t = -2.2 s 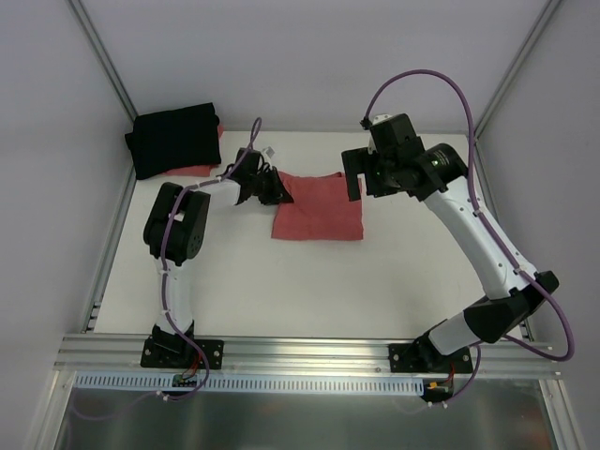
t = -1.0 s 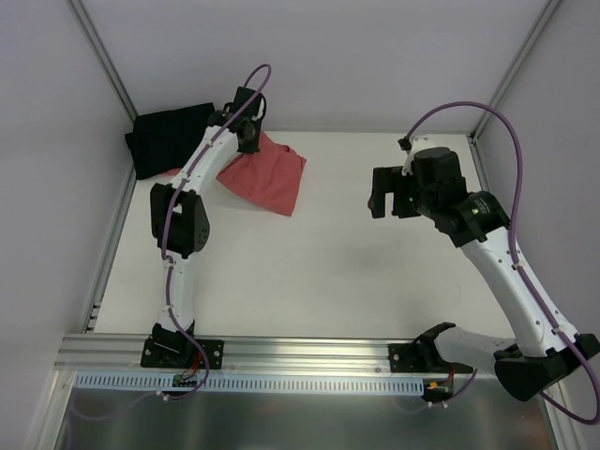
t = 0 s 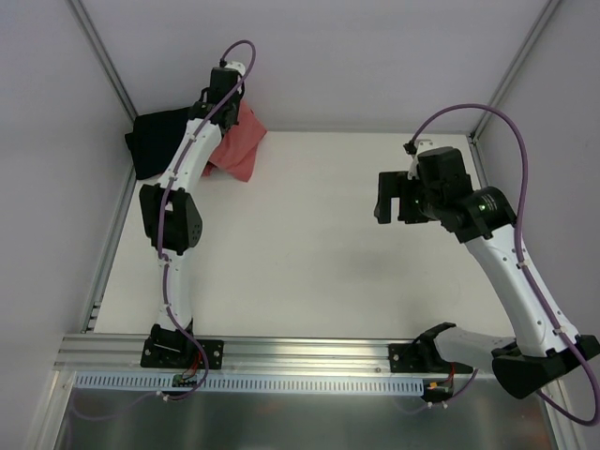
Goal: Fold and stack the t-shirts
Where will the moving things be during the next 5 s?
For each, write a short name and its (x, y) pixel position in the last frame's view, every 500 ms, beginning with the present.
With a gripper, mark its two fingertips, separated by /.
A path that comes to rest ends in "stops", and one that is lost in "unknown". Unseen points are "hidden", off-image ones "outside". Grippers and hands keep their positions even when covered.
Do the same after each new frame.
red folded t-shirt: (233, 142) (215, 130) (202, 122) (187, 121) (180, 120) (179, 127) (172, 132) (165, 136) (160, 140) stops
robot's left gripper: (221, 115)/(223, 115) (193, 99)/(195, 99) (180, 100)/(182, 100) (153, 99)/(154, 99) (157, 101)/(158, 101) (163, 112)/(164, 112) (152, 112)/(154, 112) (114, 100)/(145, 98) (187, 107)/(217, 107) (190, 130)/(220, 129) (192, 135)/(222, 137)
robot's right gripper: (377, 211)/(413, 209) (380, 214)/(417, 214) (376, 211)/(413, 212) (372, 206)/(408, 207) (368, 208)/(404, 209) (370, 203)/(407, 204) (375, 201)/(414, 202) (377, 206)/(415, 205) (372, 219)/(409, 219) (368, 232)/(402, 236) (369, 232)/(403, 235)

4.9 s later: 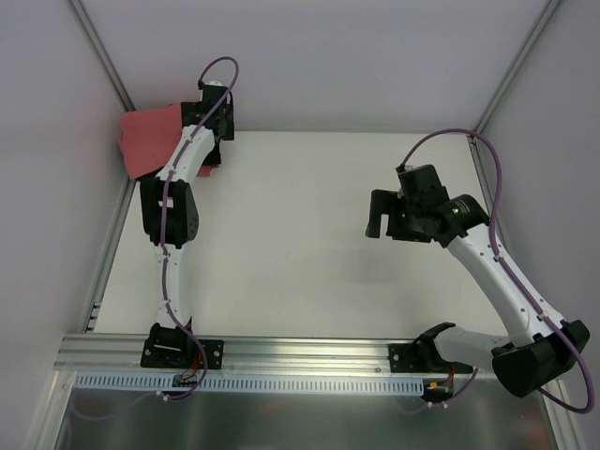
robot's left gripper: (190, 135)/(220, 135) (192, 142)/(220, 147) (186, 141)/(209, 145) (185, 142)/(203, 145) (197, 144)/(197, 144) (214, 145)/(215, 146) (207, 142)/(232, 149) (200, 138)/(229, 142) (211, 132)/(244, 131) (224, 148)/(255, 150) (211, 148)/(245, 154)
robot's right gripper: (368, 232)/(403, 235) (371, 233)/(406, 235) (373, 235)/(408, 237) (374, 235)/(409, 237) (375, 235)/(410, 237) (375, 235)/(410, 237) (376, 235)/(410, 237) (374, 232)/(408, 234) (365, 207)/(398, 209) (369, 206)/(403, 207) (376, 207)/(412, 208)

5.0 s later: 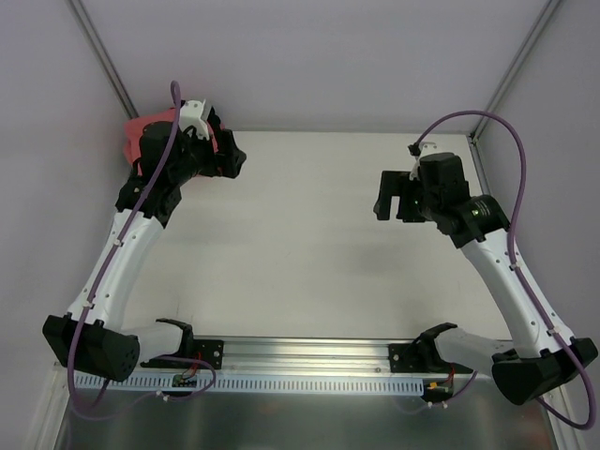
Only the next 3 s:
robot's left gripper: (211, 148)/(245, 154) (209, 157)/(243, 163) (209, 162)/(242, 169) stops
robot's right gripper: (376, 207)/(412, 208) (381, 208)/(417, 208) (394, 205)/(432, 206) (394, 203)/(433, 204) (397, 201)/(436, 202) (393, 199)/(432, 199) (391, 197)/(429, 197)

